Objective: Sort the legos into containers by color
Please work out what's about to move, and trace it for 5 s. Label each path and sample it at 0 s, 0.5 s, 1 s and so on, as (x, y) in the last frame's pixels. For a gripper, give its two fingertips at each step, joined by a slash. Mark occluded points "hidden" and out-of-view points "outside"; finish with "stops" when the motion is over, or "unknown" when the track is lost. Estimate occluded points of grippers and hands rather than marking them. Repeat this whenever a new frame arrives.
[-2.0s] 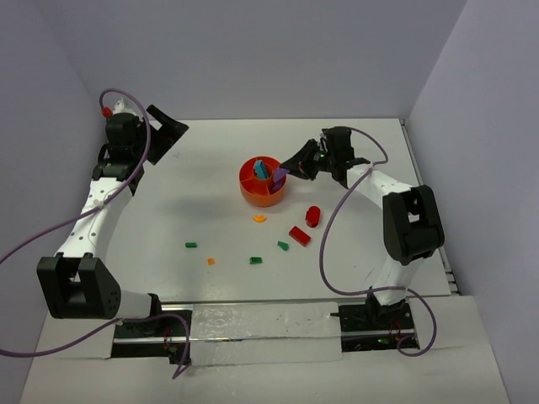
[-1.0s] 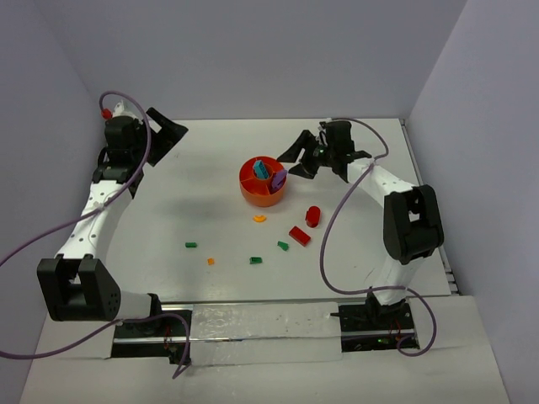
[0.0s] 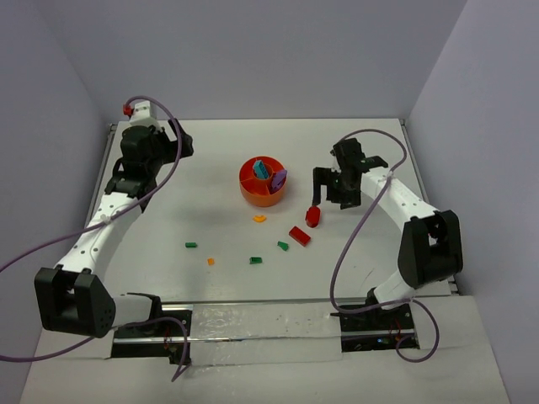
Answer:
red rectangular lego: (300, 236) (300, 236) (300, 236) (300, 236) (299, 214) (296, 179) (287, 134) (274, 147) (270, 154) (272, 160) (272, 164)
robot's left gripper: (163, 144)/(190, 137) (162, 154)/(190, 150) (167, 154)/(194, 152) (168, 154)/(194, 153) (168, 154)/(194, 153) (167, 151)/(193, 150) (172, 140)/(198, 142) stops
robot's right gripper: (313, 205)/(340, 207) (291, 212)/(307, 202) (285, 222)/(297, 208) (290, 234)/(300, 220) (293, 237)/(299, 228) (287, 212)/(293, 206) (281, 126)/(289, 125) (268, 142)/(277, 140) (265, 146)/(274, 144) (266, 152)/(275, 148) (261, 152)/(278, 145)

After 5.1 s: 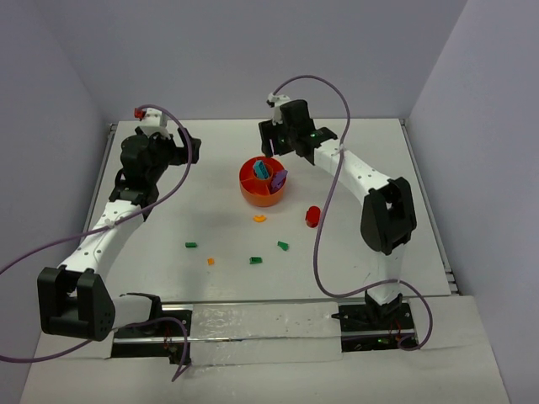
red rounded lego: (312, 216) (312, 216) (312, 216) (313, 217) (315, 202) (307, 150) (290, 133) (281, 145) (279, 152) (276, 154) (275, 159)
robot's left gripper: (173, 138)/(199, 140) (172, 138)/(199, 139) (167, 146)/(195, 147) (165, 153)/(192, 154) (167, 155)/(194, 156) (176, 152)/(202, 155) (176, 148)/(202, 151) (175, 149)/(201, 152) (173, 150)/(200, 152) stops
robot's right gripper: (263, 149)/(280, 144) (315, 189)/(339, 189) (306, 209)/(331, 212) (307, 210)/(324, 214) (308, 207)/(321, 209) (310, 123)/(320, 127) (282, 127)/(294, 129) (276, 139)/(290, 141) (272, 145)/(285, 145) (270, 146)/(284, 145) (268, 151)/(282, 149)

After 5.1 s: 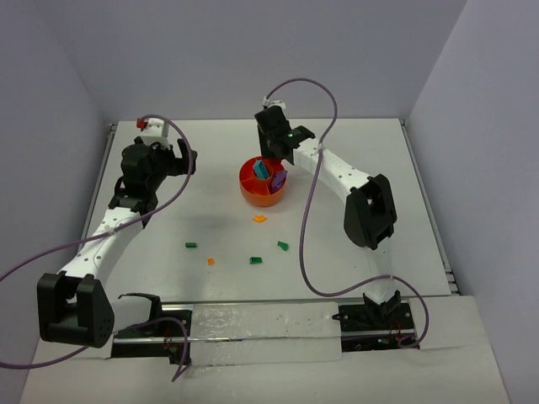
robot's left gripper: (169, 150)/(195, 152) (168, 150)/(195, 151) (170, 150)/(197, 153) (177, 146)/(203, 150) (179, 150)/(204, 154) (180, 148)/(205, 151) stops
robot's right gripper: (268, 152)/(281, 150) (258, 150)/(284, 147) (282, 131)/(303, 130) (276, 150)/(286, 153) (275, 158)/(284, 161) (274, 160)/(283, 163) (273, 156)/(281, 158) (275, 157)/(278, 158) (275, 154)/(279, 155) (269, 154)/(274, 152) (269, 156)/(274, 152)

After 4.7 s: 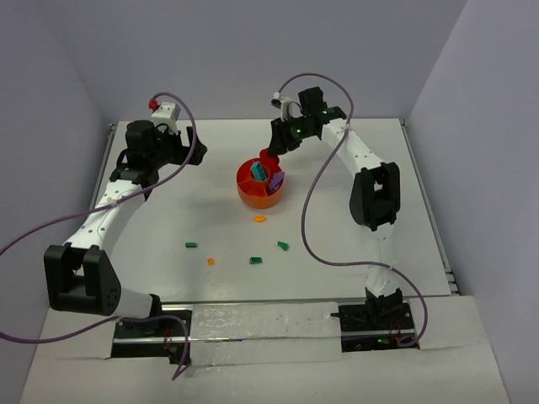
robot's left gripper: (181, 144)/(206, 148) (179, 145)/(204, 148) (180, 148)/(205, 152) (176, 177)/(197, 191) (177, 220)/(188, 235) (185, 232)/(189, 248) (191, 240)/(193, 253) (194, 242)/(194, 242) (216, 155)/(216, 155) (241, 157)/(241, 157) (249, 163)/(249, 163)
robot's right gripper: (267, 155)/(273, 152) (269, 158)/(275, 154) (267, 161)/(275, 154) (264, 156)/(280, 143) (298, 140)/(319, 133) (305, 142)/(326, 134) (308, 146)/(329, 139) (309, 148)/(330, 140) (310, 147)/(332, 140) stops

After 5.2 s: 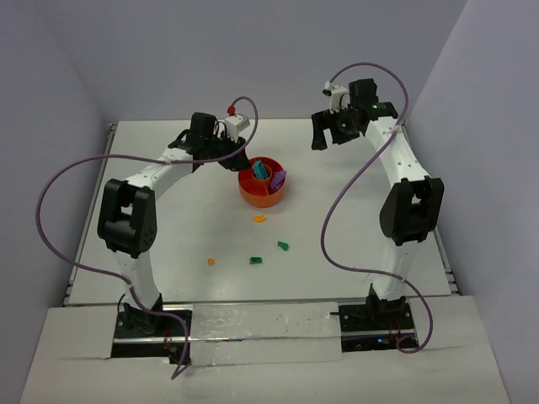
robot's left gripper: (246, 162)/(251, 165) (239, 157)/(247, 166) (272, 206)/(269, 221) (279, 236)/(274, 248) (287, 235)/(282, 248) (288, 244)/(284, 254) (288, 238)/(287, 241) (239, 137)/(241, 140) (239, 148)/(242, 149) (246, 153)/(248, 154) (249, 159)/(252, 160)
robot's right gripper: (313, 147)/(335, 140) (314, 149)/(336, 141) (328, 155)/(350, 149) (339, 156)/(362, 152) (339, 163)/(362, 159) (340, 164)/(363, 160) (339, 165)/(362, 161) (336, 162)/(358, 159) (337, 153)/(359, 150) stops

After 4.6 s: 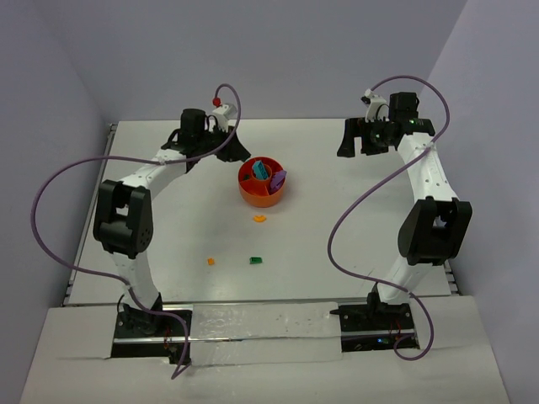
green lego brick: (256, 260) (256, 260) (256, 260) (256, 260) (256, 260) (256, 260) (255, 258) (236, 214) (225, 172) (238, 170) (246, 174)
robot's left gripper: (248, 154)/(250, 155) (248, 159)/(253, 161) (238, 161)/(248, 168) (253, 217)/(255, 232) (255, 249)/(253, 264) (253, 255)/(252, 268) (256, 256)/(256, 259) (235, 217)/(236, 220) (226, 169)/(228, 170) (238, 168)/(240, 169) (244, 172)/(246, 173)
robot's right gripper: (338, 154)/(361, 151) (339, 154)/(361, 151) (338, 158)/(360, 155) (337, 169)/(359, 166) (340, 176)/(363, 170) (341, 177)/(364, 172) (340, 178)/(363, 172) (340, 174)/(362, 169) stops

